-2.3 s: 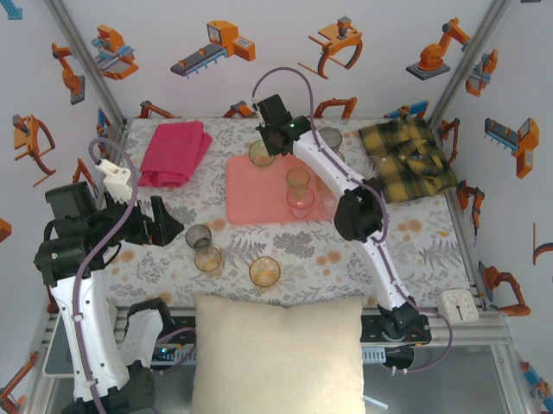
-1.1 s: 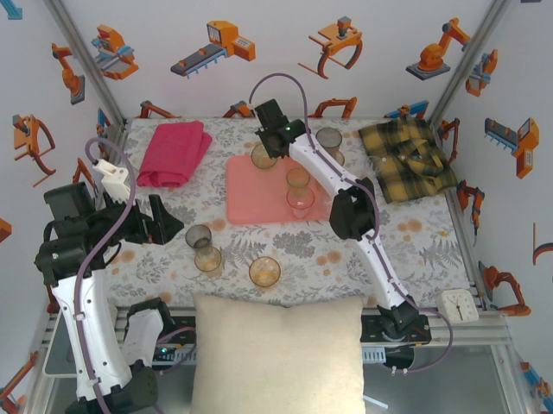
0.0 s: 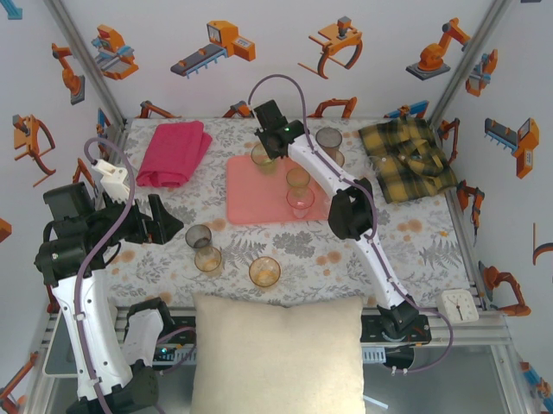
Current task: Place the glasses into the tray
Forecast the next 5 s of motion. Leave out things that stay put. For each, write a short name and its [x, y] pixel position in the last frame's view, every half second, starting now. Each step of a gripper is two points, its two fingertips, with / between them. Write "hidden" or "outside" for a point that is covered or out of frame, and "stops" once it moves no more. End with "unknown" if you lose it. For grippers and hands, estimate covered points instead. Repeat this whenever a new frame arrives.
robot's left gripper: [149, 204]/[178, 208] [149, 205]/[177, 208] [149, 205]/[177, 209] [148, 205]/[177, 208] [147, 206]/[177, 210] [147, 212]/[177, 216] [150, 216]/[179, 220] stops
robot's right gripper: [269, 142]/[274, 139] [269, 140]/[275, 136] [267, 136]/[275, 132] [273, 108]/[283, 103] [328, 143]/[341, 139] [302, 220]/[312, 214] [288, 240]/[299, 234] [286, 240]/[297, 235] [283, 240]/[294, 235] [273, 248]/[284, 243] [269, 251]/[279, 246]

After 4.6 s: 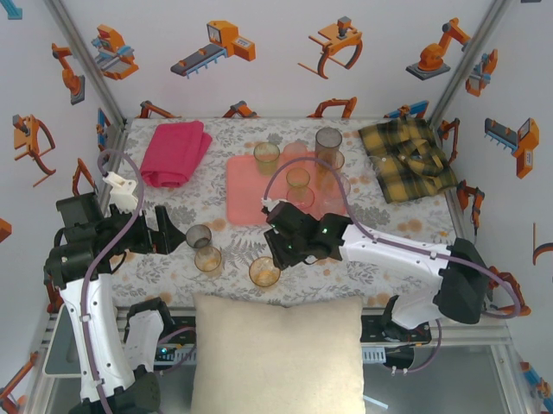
large amber glass: [264, 273] [264, 273] [264, 273] [265, 272] [266, 271] [266, 270] [264, 264] [263, 240] [264, 205] [265, 186] [264, 182]
robot's right gripper: [271, 249]/[281, 244] [268, 253]/[279, 247] [268, 253]/[278, 248] [269, 252]/[277, 247] [271, 252]/[275, 250] [272, 249]/[274, 248] [271, 244]/[271, 244] [270, 223]/[270, 223] [275, 179]/[275, 179] [274, 168]/[274, 168] [274, 163]/[274, 163]

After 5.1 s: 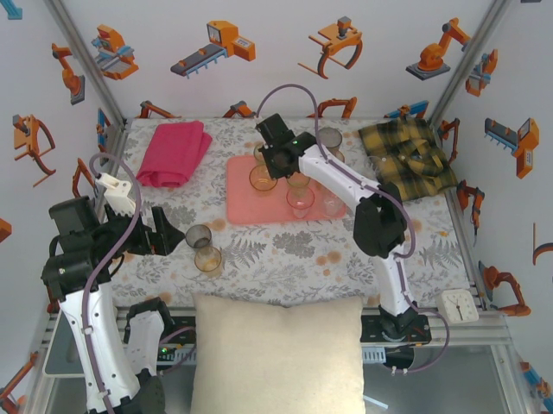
robot's right gripper: [273, 162]/[273, 162] [276, 164]/[277, 164] [277, 164]/[277, 164] [277, 164]/[278, 164] [275, 163]/[277, 163] [274, 164]/[278, 163] [273, 164]/[279, 162] [273, 164]/[280, 162] [272, 160]/[280, 157] [276, 145]/[285, 143] [284, 167]/[294, 163]

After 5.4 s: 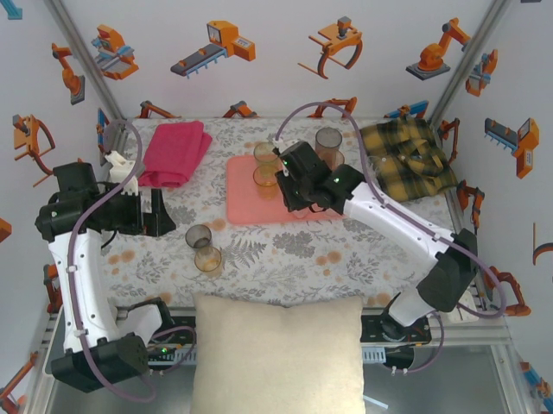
robot's right gripper: [282, 189]/[291, 185] [269, 195]/[278, 192] [250, 207]/[259, 204] [234, 218]/[244, 214] [221, 229]/[231, 225] [216, 233]/[222, 230] [213, 233]/[222, 228] [211, 236]/[221, 231] [211, 237]/[220, 232] [212, 241]/[221, 236] [215, 240]/[220, 237]

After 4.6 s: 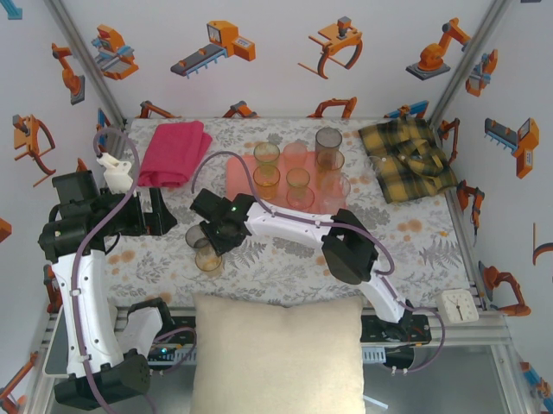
small amber glass: [209, 261] [211, 259] [213, 257] [219, 252] [241, 229] [262, 213] [271, 204] stops
robot's right gripper: [213, 241]/[221, 237] [216, 239]/[219, 237] [219, 237]/[219, 237] [224, 230]/[224, 230] [249, 208]/[249, 208] [276, 189]/[276, 189] [280, 185]/[280, 185] [277, 185]/[277, 185] stops

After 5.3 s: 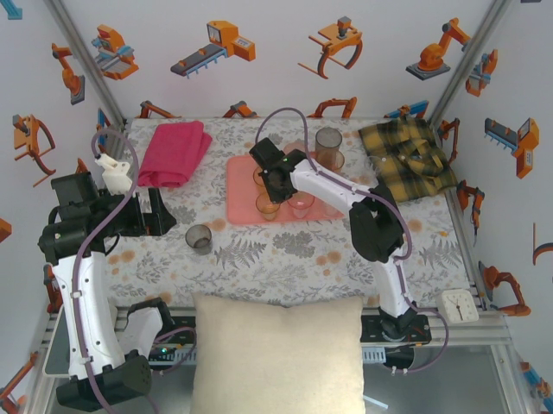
robot's left gripper: [141, 204]/[172, 205] [141, 204]/[172, 205] [141, 204]/[172, 205] [141, 204]/[172, 205] [138, 207]/[170, 207] [138, 212]/[170, 214] [139, 216]/[171, 219] stops
robot's right gripper: [275, 189]/[278, 188] [273, 188]/[279, 186] [273, 186]/[280, 183] [273, 180]/[281, 178] [250, 178]/[259, 175] [243, 193]/[251, 189] [228, 200]/[238, 196] [209, 206]/[219, 201] [201, 219]/[211, 213] [198, 217]/[207, 211] [197, 220]/[206, 214]

